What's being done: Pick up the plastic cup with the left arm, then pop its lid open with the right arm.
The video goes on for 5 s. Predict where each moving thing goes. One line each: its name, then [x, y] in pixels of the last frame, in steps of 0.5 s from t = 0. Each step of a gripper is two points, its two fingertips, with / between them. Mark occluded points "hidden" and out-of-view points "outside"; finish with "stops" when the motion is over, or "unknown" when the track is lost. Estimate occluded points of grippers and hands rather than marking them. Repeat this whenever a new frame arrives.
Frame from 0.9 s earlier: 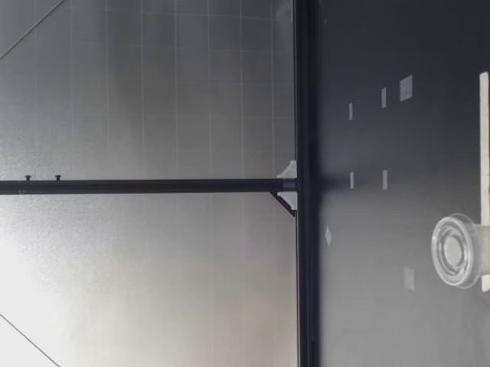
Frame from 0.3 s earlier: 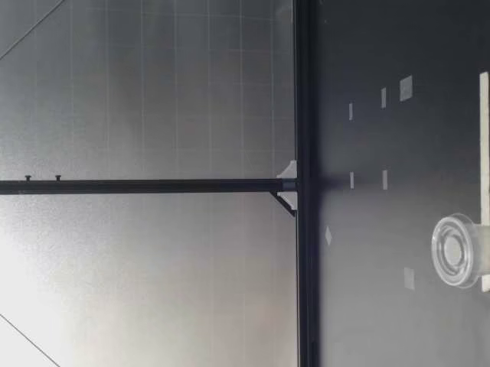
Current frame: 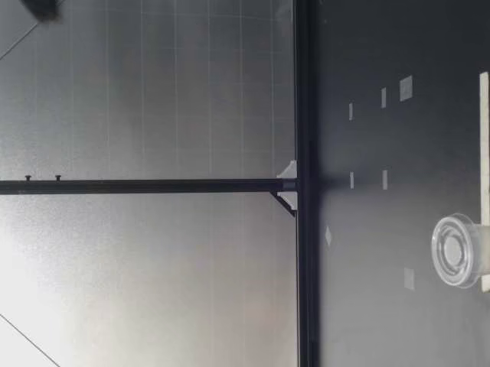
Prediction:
robot's left gripper: outside outside outside [342, 341]/[363, 359] [416, 324]/[453, 344] [423, 311]/[470, 334] [448, 292]/outside [452, 277]/outside [447, 268]/outside [457, 261]/outside [473, 265]/outside
robot's right gripper: [36, 12]/[36, 13] [207, 123]/[207, 123] [307, 185]/[307, 185] [361, 209]/[361, 209] [391, 215]/[391, 215] [399, 223]/[399, 223] [410, 225]/[410, 225] [430, 221]/[430, 221] [444, 204]/[444, 204] [444, 204]/[444, 204] [425, 204]/[425, 204]

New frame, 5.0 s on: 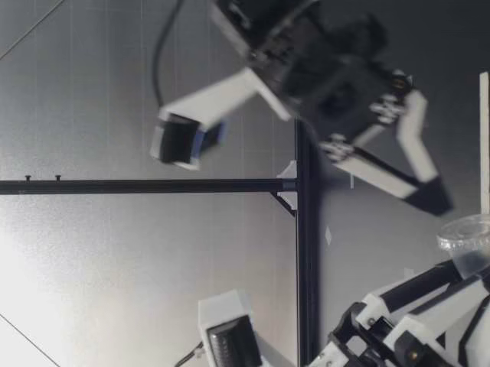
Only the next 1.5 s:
clear plastic cup with lid: [470, 248] [214, 233] [176, 257] [153, 271]
robot's left gripper: [473, 265]/outside [240, 248]/[249, 254] [155, 291]/[157, 299] [183, 279]/[187, 285]
robot's right gripper: [425, 204]/[425, 204] [115, 104]/[233, 94] [42, 170]/[172, 216] outside

